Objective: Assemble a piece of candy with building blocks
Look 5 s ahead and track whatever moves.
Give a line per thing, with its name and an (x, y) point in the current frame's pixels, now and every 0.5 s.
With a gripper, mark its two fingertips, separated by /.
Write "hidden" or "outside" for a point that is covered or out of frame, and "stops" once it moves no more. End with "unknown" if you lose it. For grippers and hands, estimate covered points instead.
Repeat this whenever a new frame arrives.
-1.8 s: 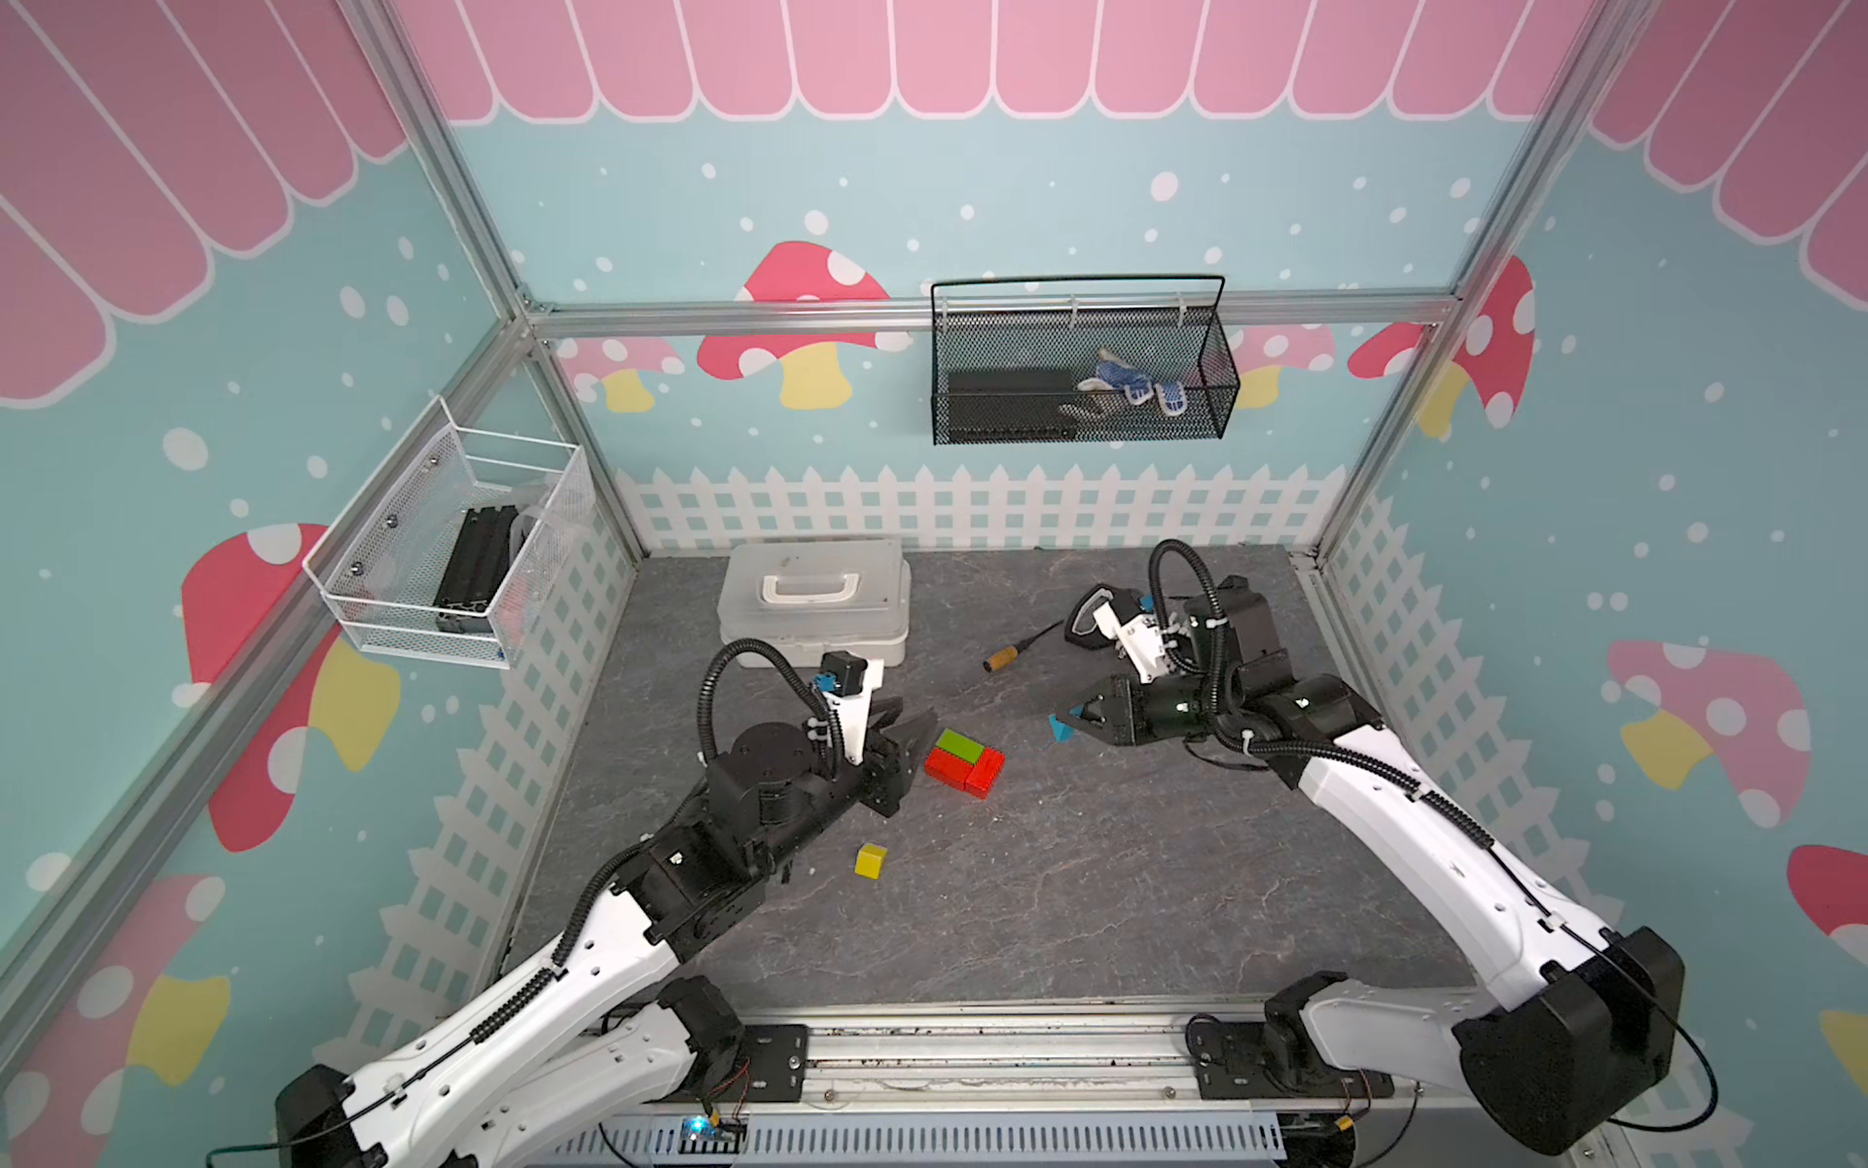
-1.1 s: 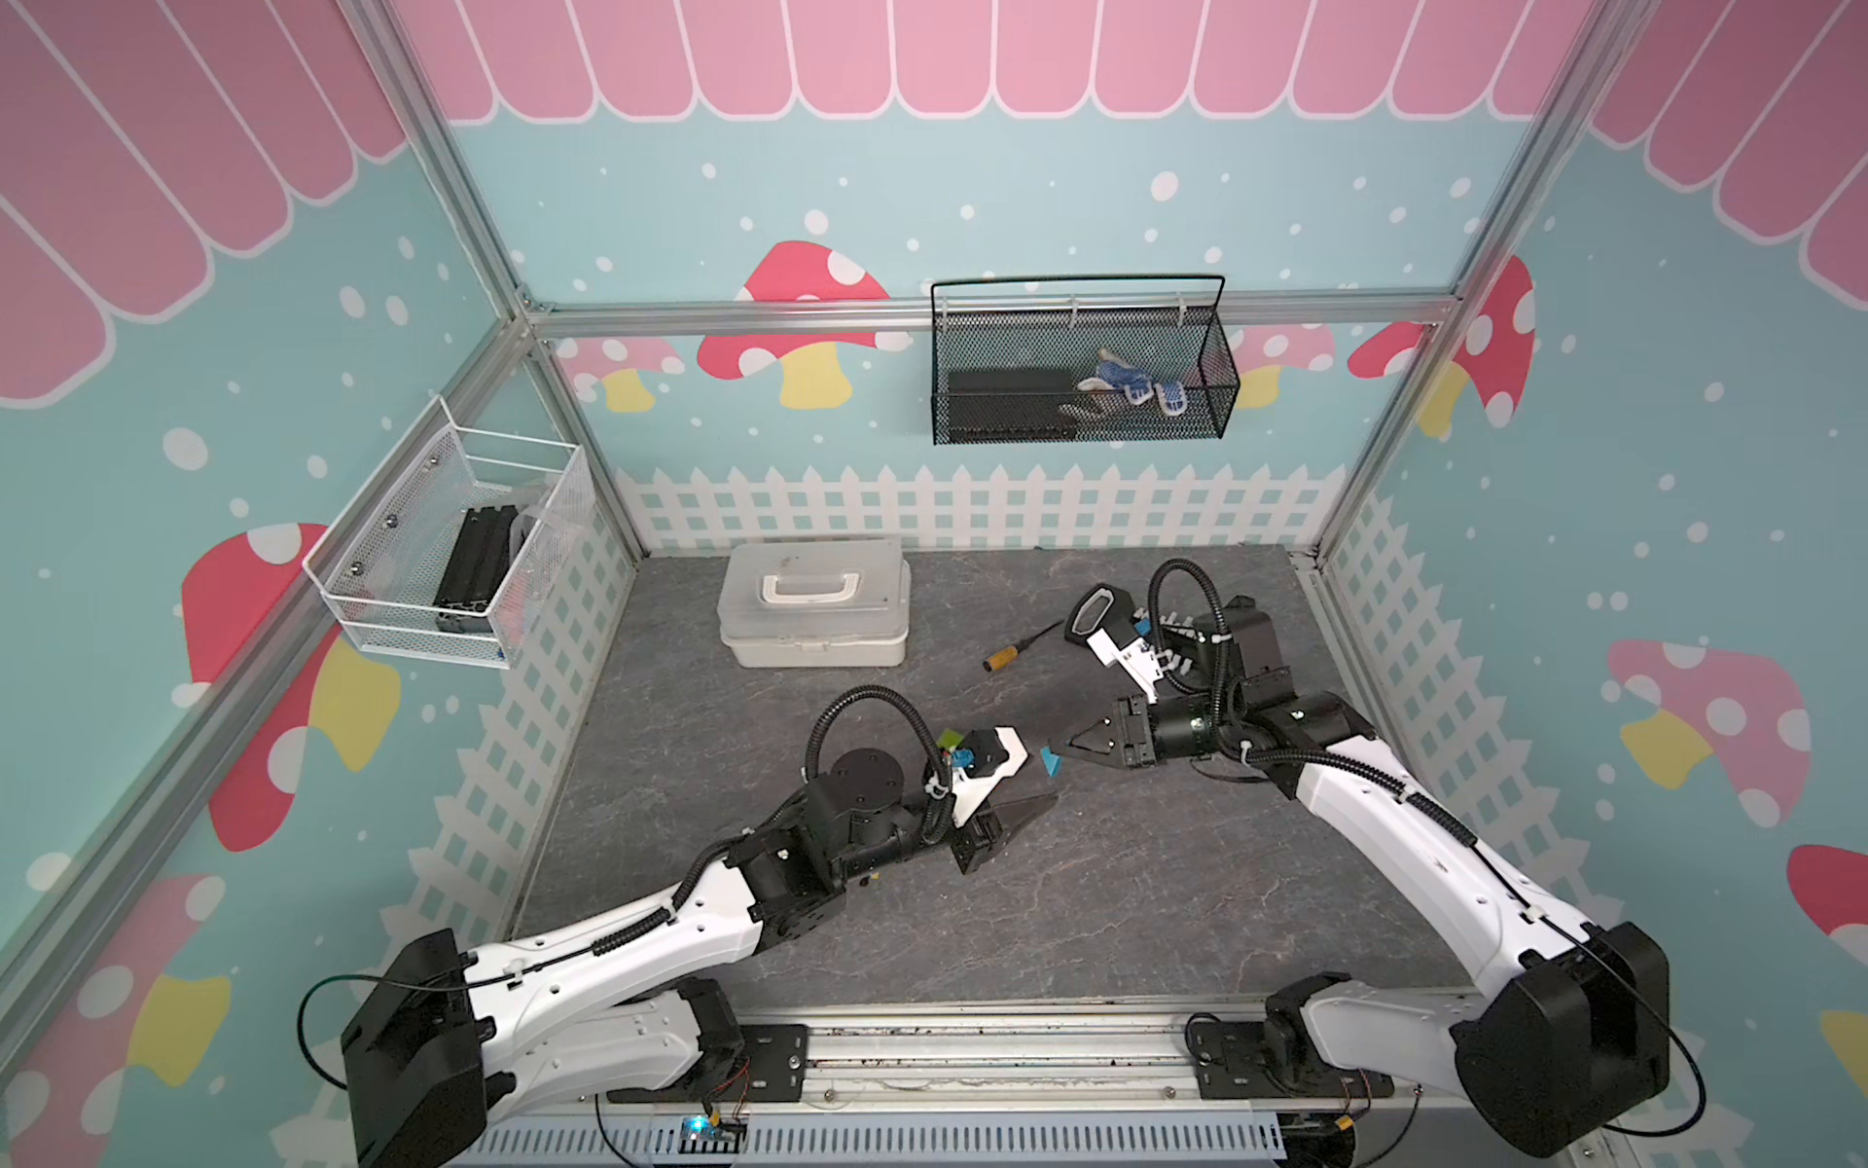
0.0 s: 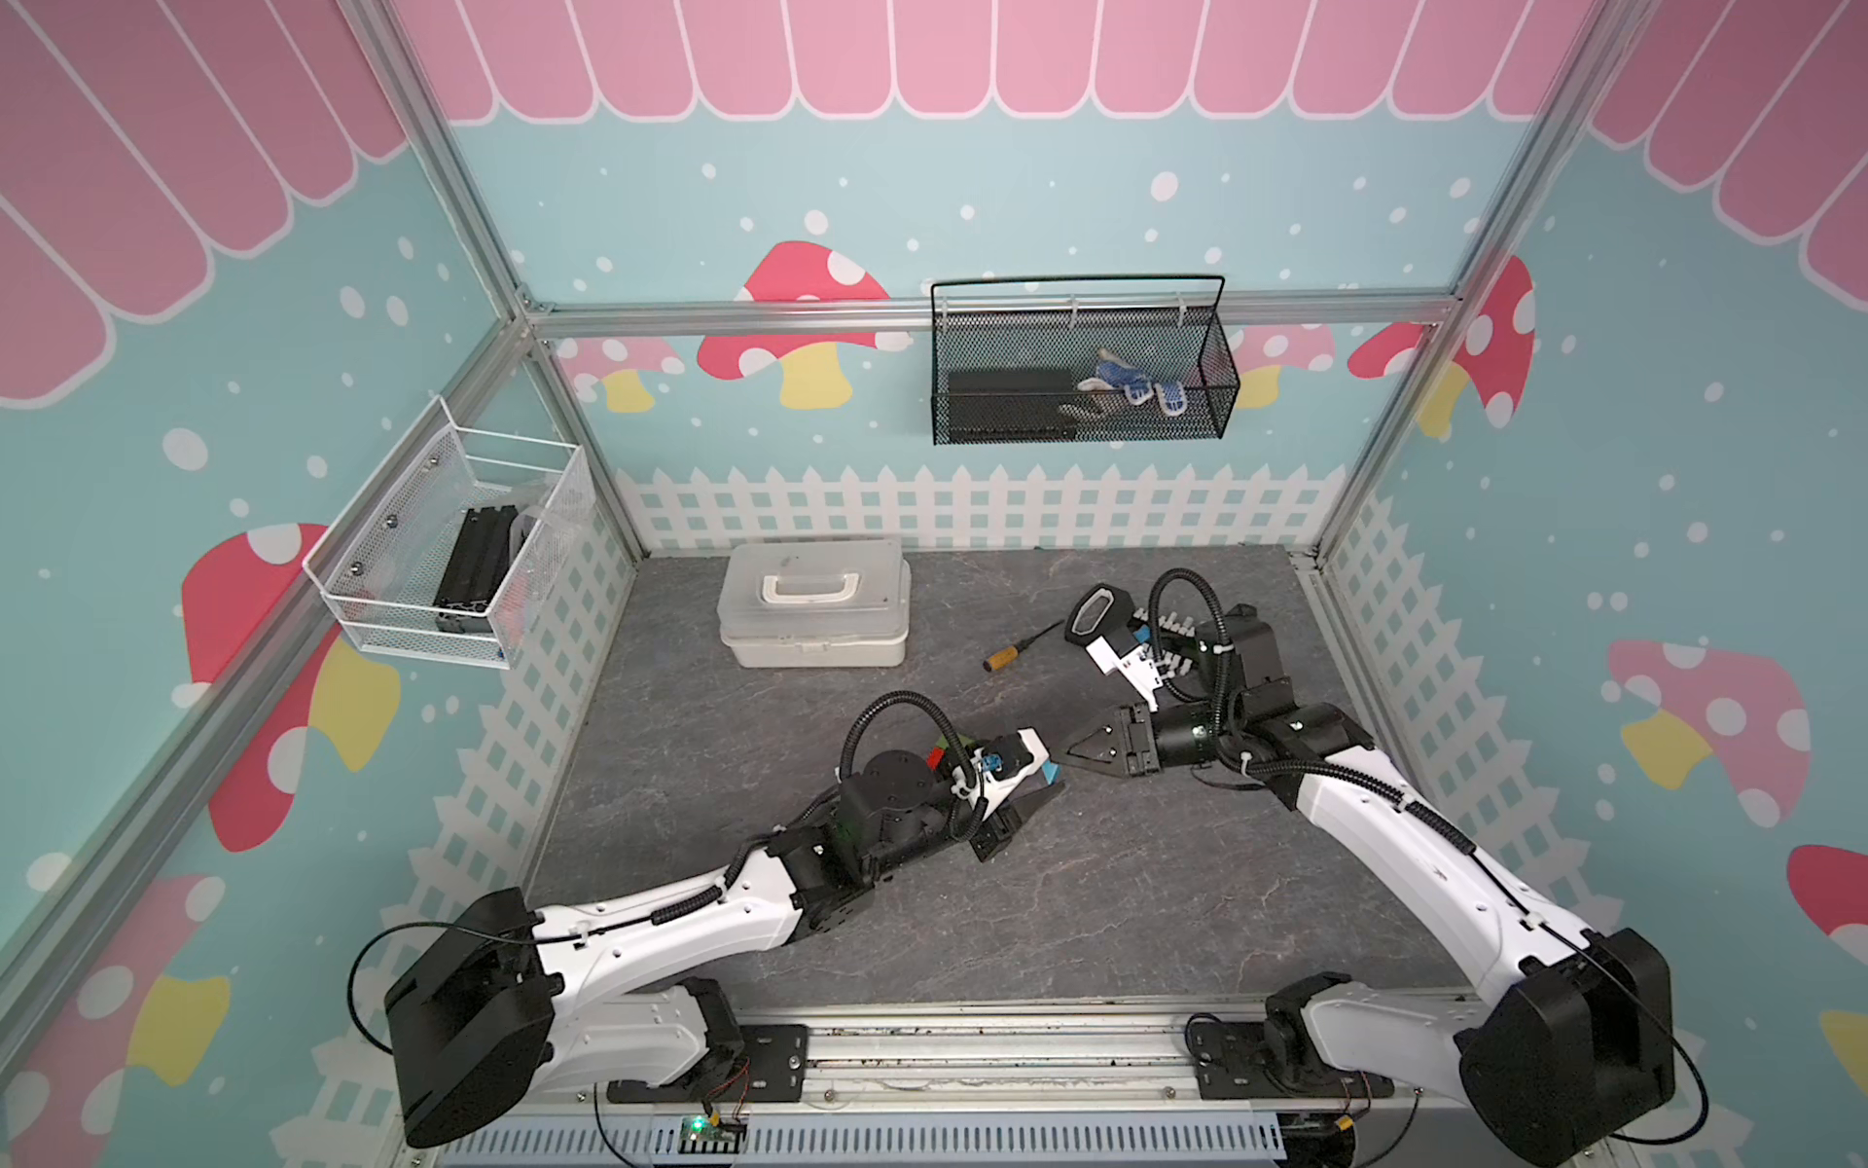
small blue block: (1051, 771) (1048, 774) (1045, 777) (1045, 777) (1045, 777) (1045, 777) (1047, 781) (1063, 787) (1105, 782) (1115, 792) (1118, 796)
left gripper: (1062, 785)/(1042, 768) (1057, 783)/(1042, 771) (1054, 785)/(1039, 774) (1054, 785)/(1039, 774) (1054, 785)/(1039, 774) (1054, 785)/(1039, 774) (1055, 787)/(1040, 775) (1069, 796)/(1055, 781) (1112, 790)/(1099, 776) (1123, 798)/(1109, 786) (1127, 802)/(1112, 791)
right gripper: (1060, 753)/(1062, 762) (1060, 756)/(1060, 765) (1051, 762)/(1054, 771) (1051, 760)/(1054, 771) (1053, 755)/(1056, 771) (1054, 753)/(1057, 771) (1064, 746)/(1070, 770) (1132, 703)/(1139, 727) (1136, 718)/(1144, 745) (1152, 718)/(1160, 747) (1177, 710)/(1184, 741)

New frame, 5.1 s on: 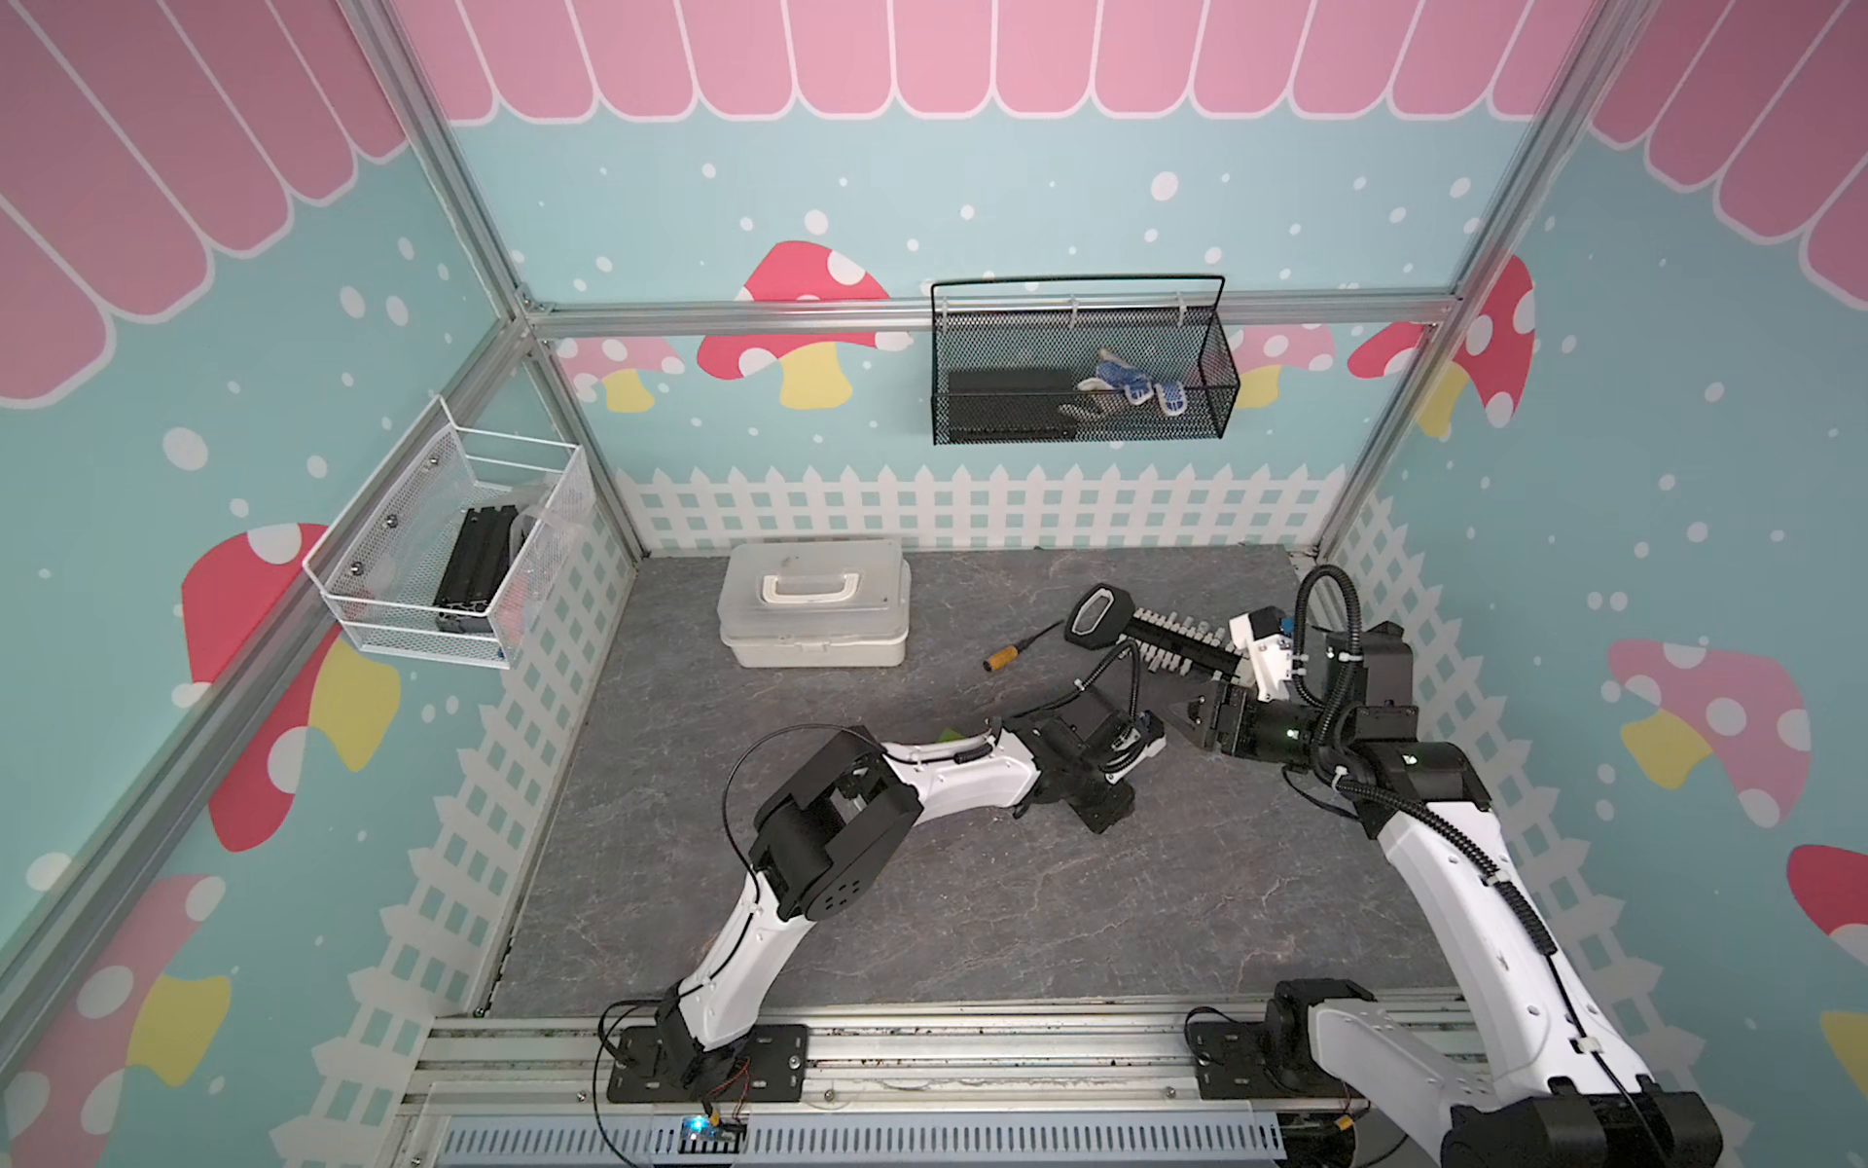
left gripper: (1127, 803)/(1112, 791) (1118, 815)/(1100, 791) (1025, 737)/(1003, 719) (943, 690)/(925, 677) (924, 694)/(909, 682) (926, 702)/(911, 690) (929, 706)/(914, 695) stops
right gripper: (1185, 707)/(1191, 739) (1191, 704)/(1194, 736) (1155, 763)/(1160, 790) (1118, 786)/(1128, 808) (1102, 782)/(1116, 801) (1094, 773)/(1111, 791) (1100, 774)/(1115, 793) (1099, 780)/(1115, 799) stops

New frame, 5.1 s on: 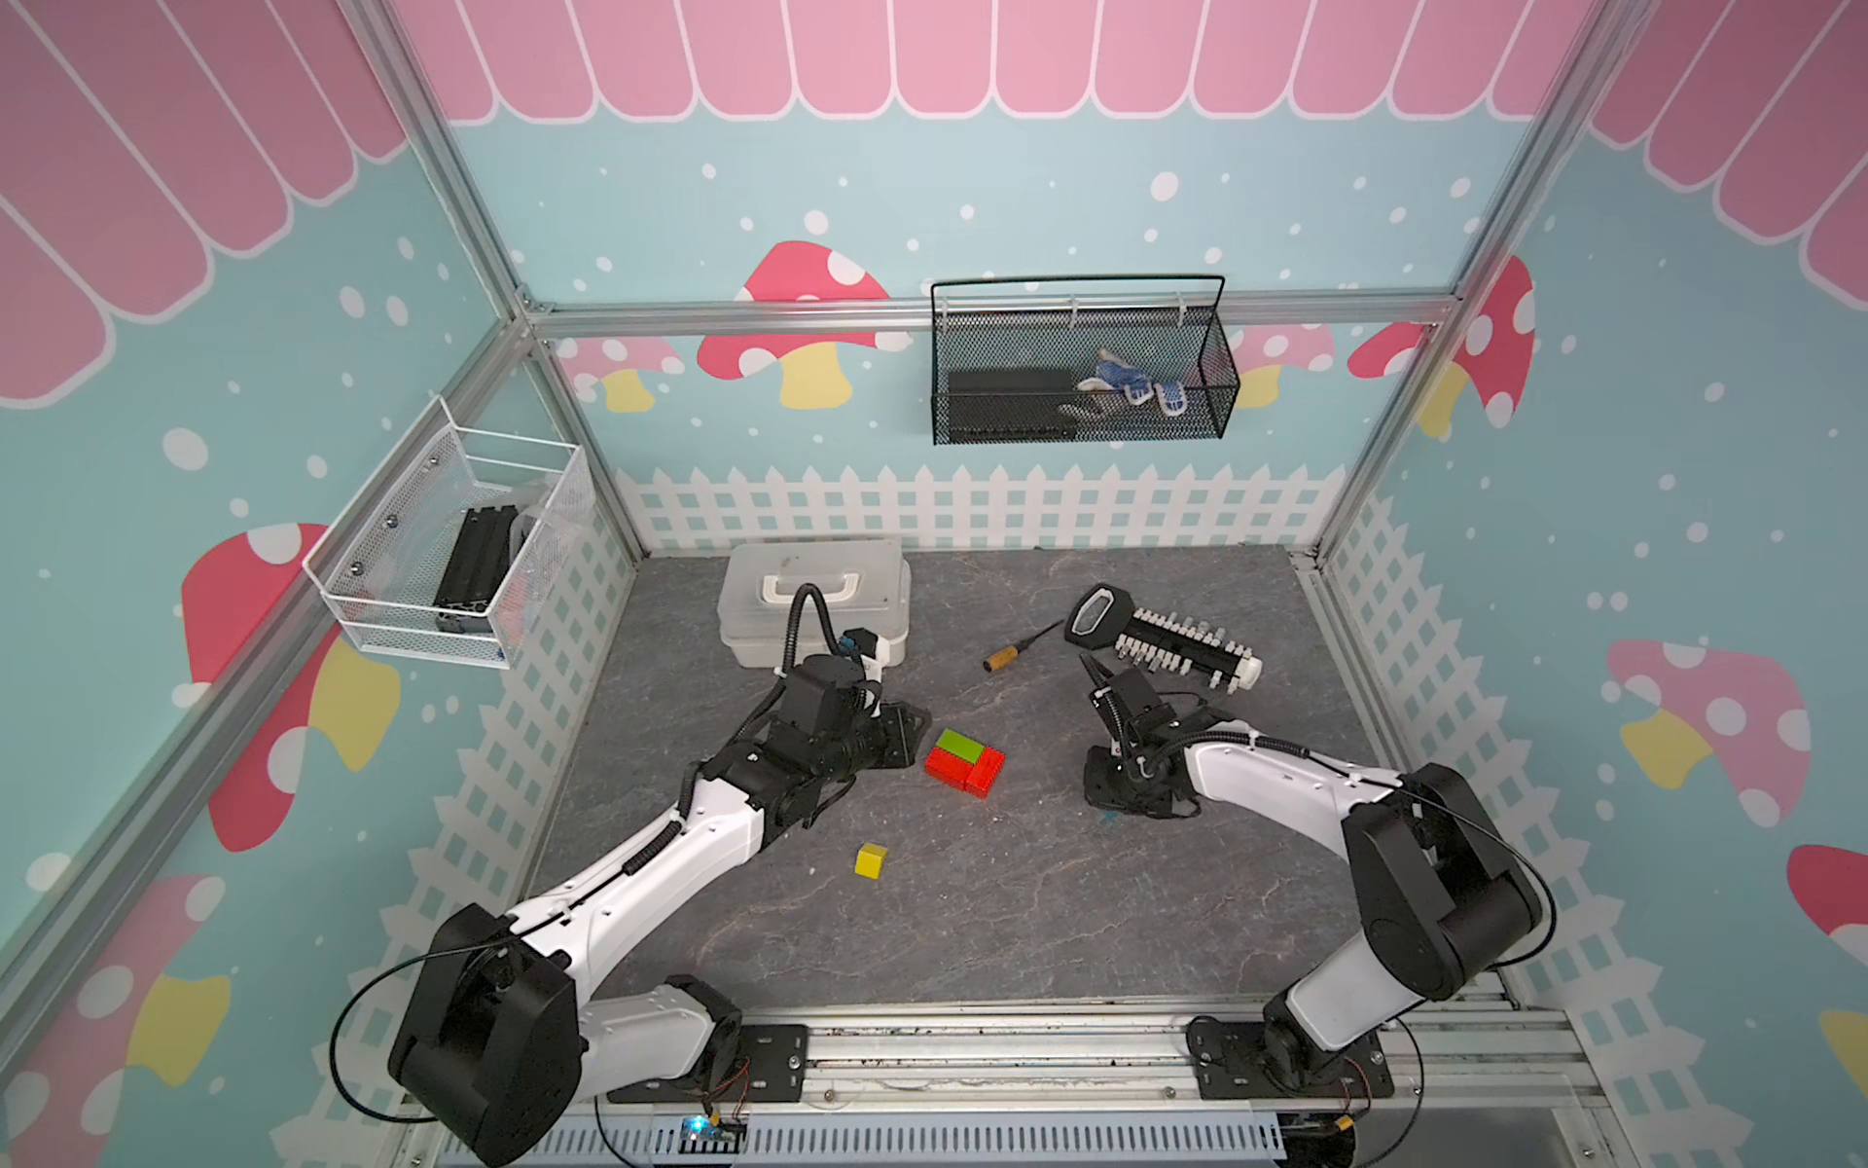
small blue block: (1103, 803) hidden hidden hidden hidden (1004, 785) hidden hidden hidden hidden hidden
right gripper: (1089, 791)/(1106, 806) (1038, 784)/(1056, 798) (994, 776)/(1011, 790) stops

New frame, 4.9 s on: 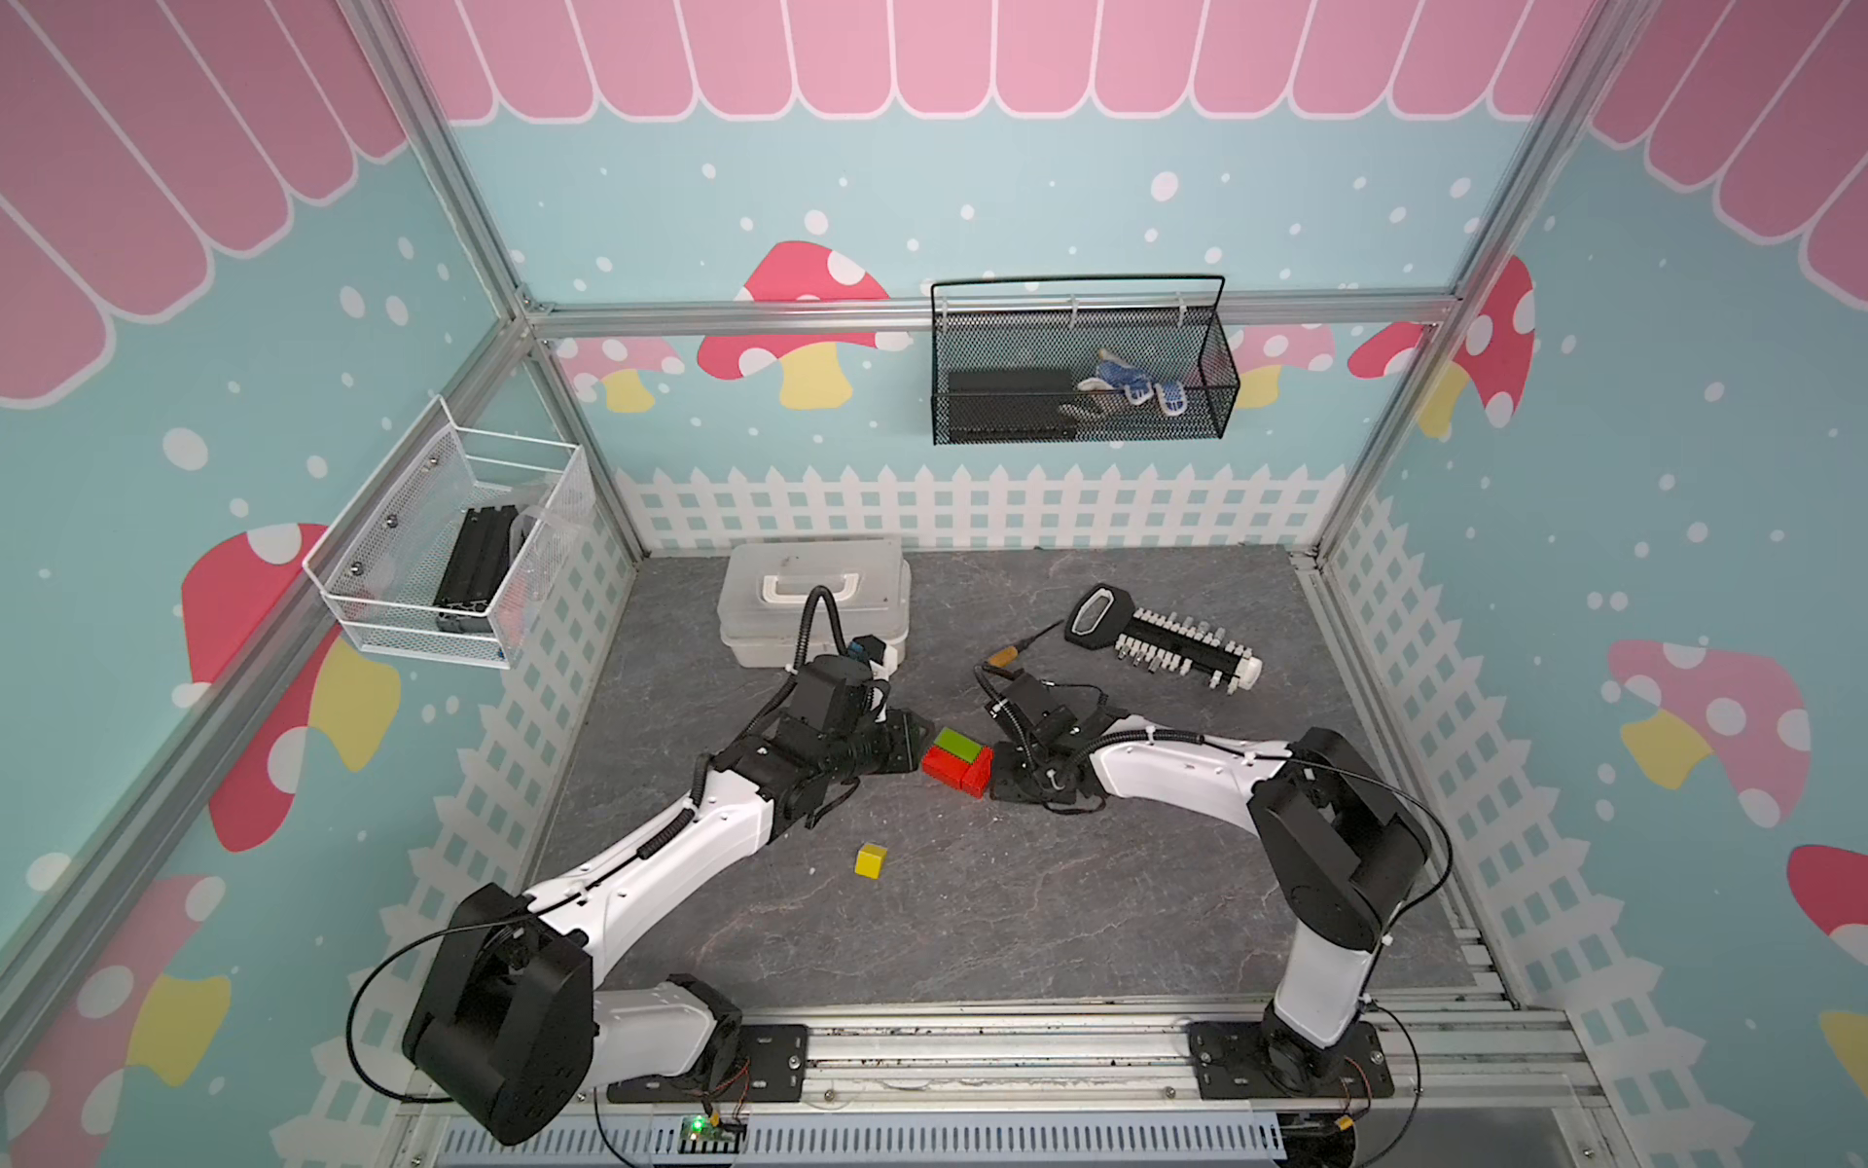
small yellow block: (870, 861) (870, 861) (870, 861) (870, 861) (870, 861) (870, 861) (870, 861) hidden (946, 794) (970, 807) (983, 821)
left gripper: (934, 730)/(919, 718) (934, 730)/(919, 718) (924, 745)/(912, 730) (914, 761)/(904, 742) (899, 800)/(891, 778) (879, 870)/(873, 845) (882, 869)/(874, 850) (900, 848)/(892, 832) (948, 789)/(942, 777) (976, 798)/(971, 787) (990, 813)/(986, 802)
right gripper: (992, 783)/(1007, 800) (992, 783)/(1007, 800) (999, 780)/(1012, 798) (1005, 778)/(1018, 796) (1014, 778)/(1026, 796) (1025, 784)/(1037, 801) (1027, 789)/(1039, 807) (1018, 798)/(1038, 822) (991, 816)/(1036, 862) (989, 845)/(1040, 888) (982, 833)/(1026, 873)

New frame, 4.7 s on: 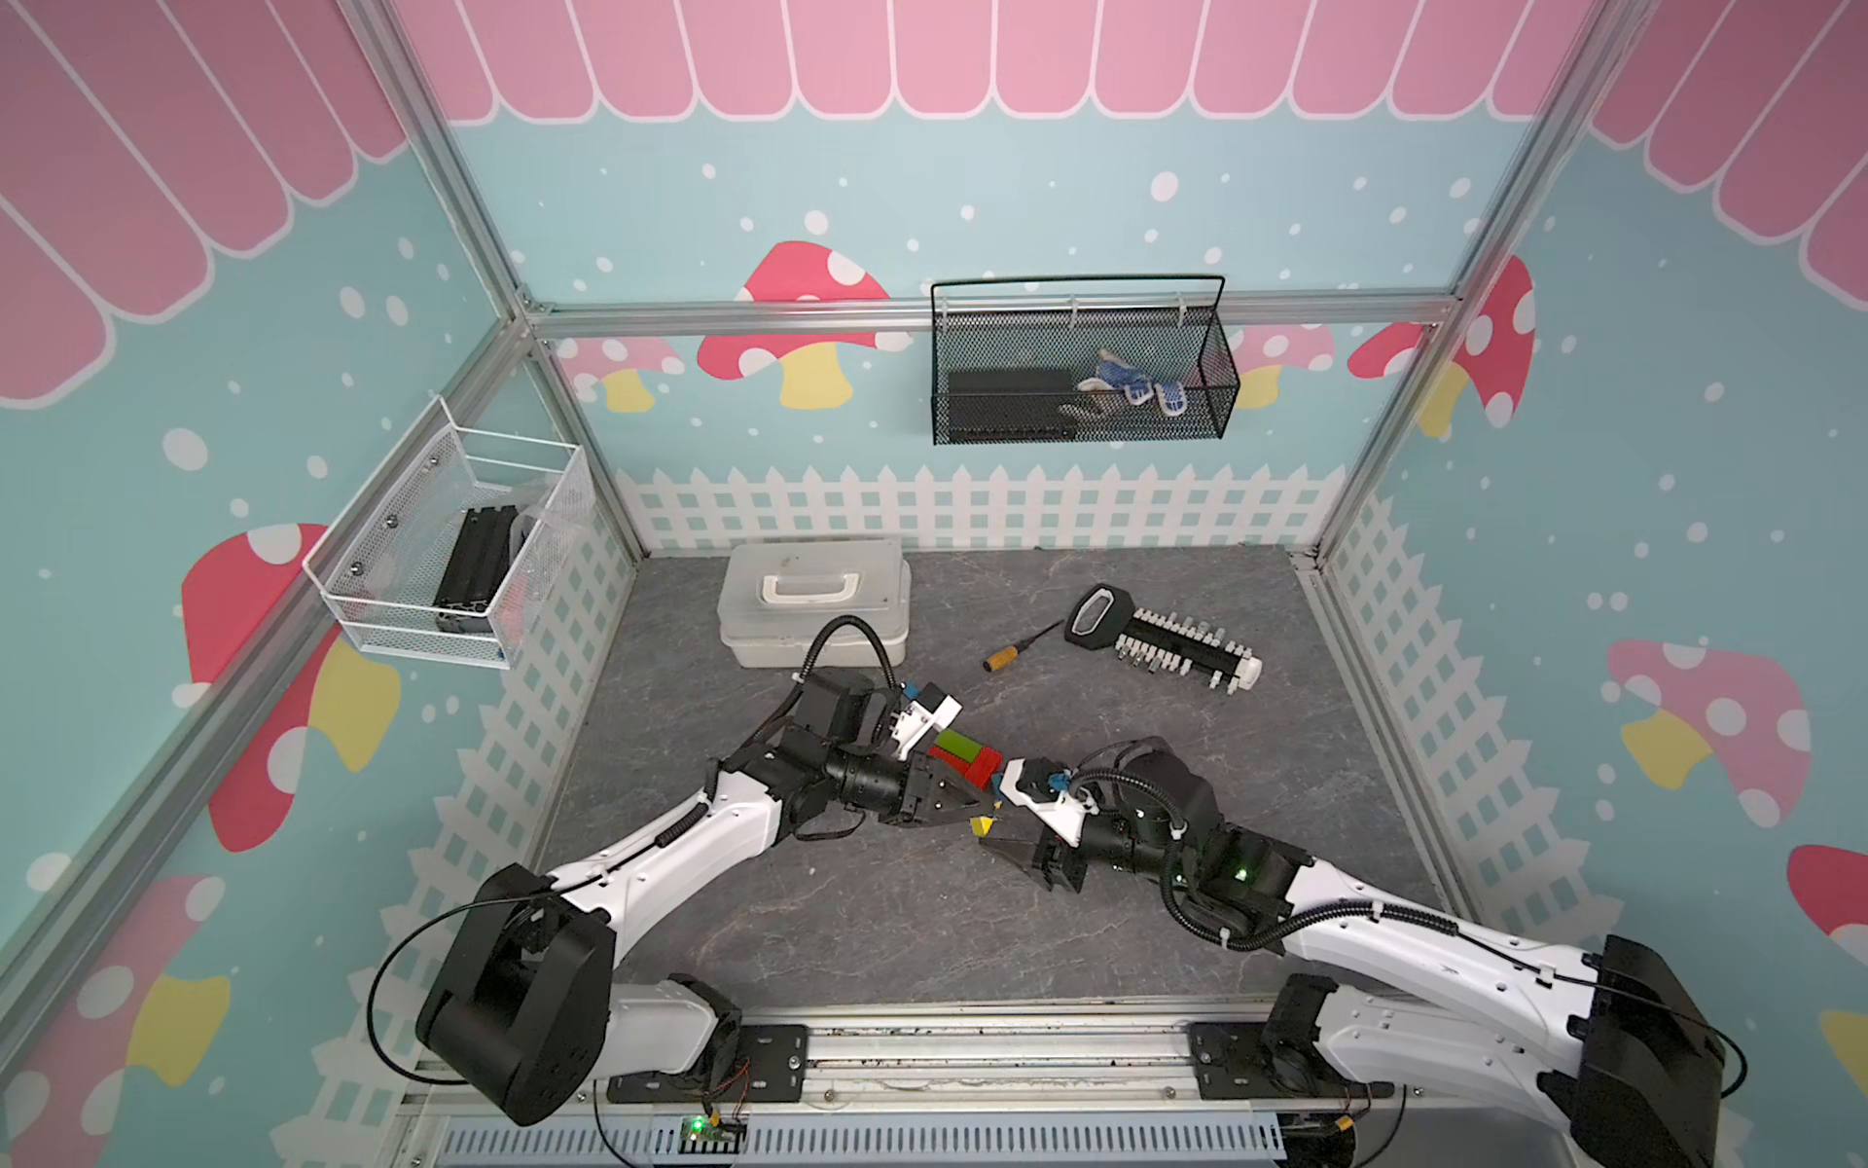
small yellow block: (981, 823) (984, 820) (988, 816) (992, 815) (981, 828) (960, 847) hidden hidden hidden (858, 826) (858, 826)
left gripper: (986, 815)/(984, 803) (992, 811)/(987, 801) (995, 809)/(991, 799) (988, 803)/(984, 782) (938, 764)/(930, 736) (861, 718)/(848, 702) (820, 716)/(805, 702) (810, 725)/(798, 713) (808, 727)/(797, 715) (799, 753)/(790, 739) (859, 819)/(848, 802)
right gripper: (984, 835)/(1030, 879) (980, 831)/(1023, 867) (979, 827)/(1014, 852) (983, 822)/(1006, 837) (973, 833)/(990, 845) (913, 844)/(931, 856) (849, 832)/(867, 844) (845, 835)/(862, 844) (844, 835)/(868, 851) (944, 758)/(968, 783) (984, 724)/(1005, 750)

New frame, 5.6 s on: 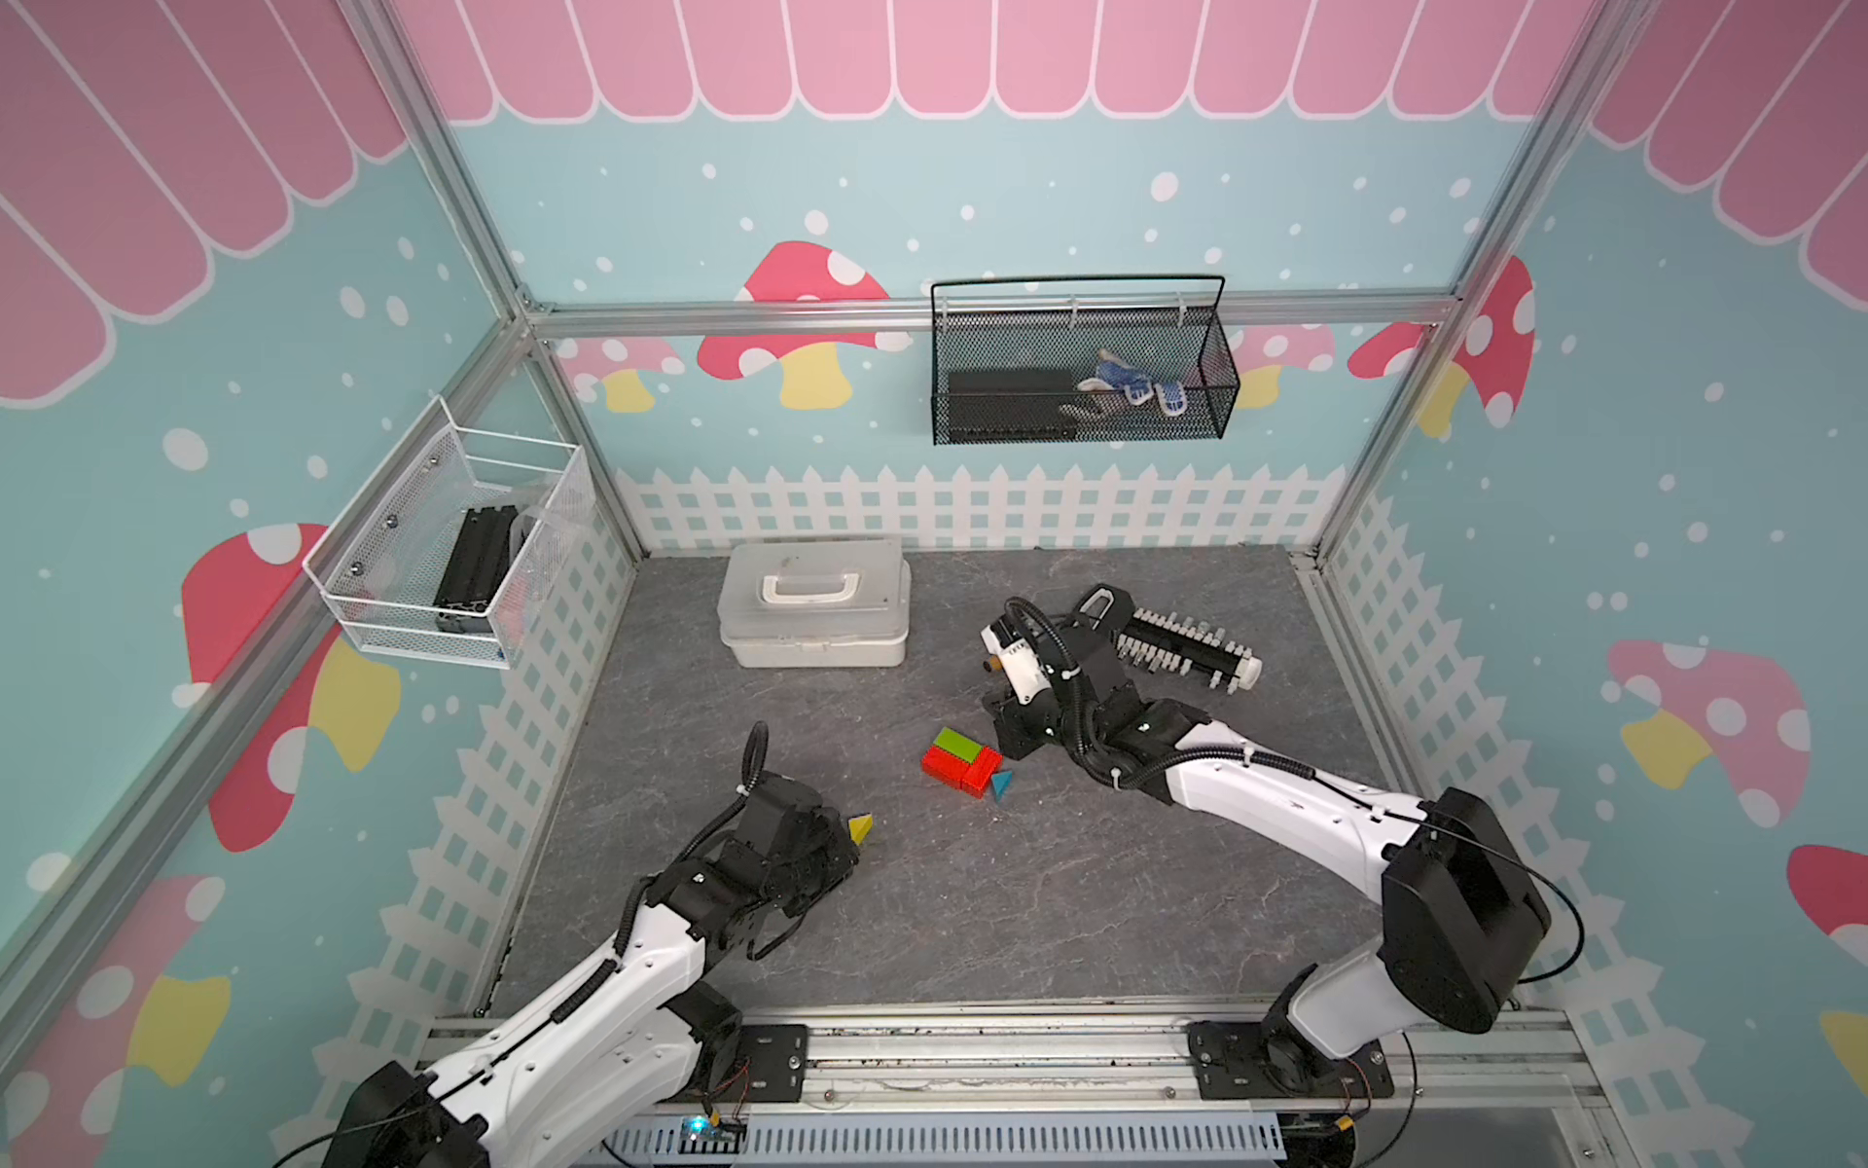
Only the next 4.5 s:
left gripper: (855, 856)/(846, 826) (858, 847)/(846, 815) (848, 836)/(835, 802) (839, 833)/(824, 796) (832, 867)/(811, 835) (846, 853)/(827, 819) (859, 833)/(842, 801) (863, 808)/(848, 774) stops

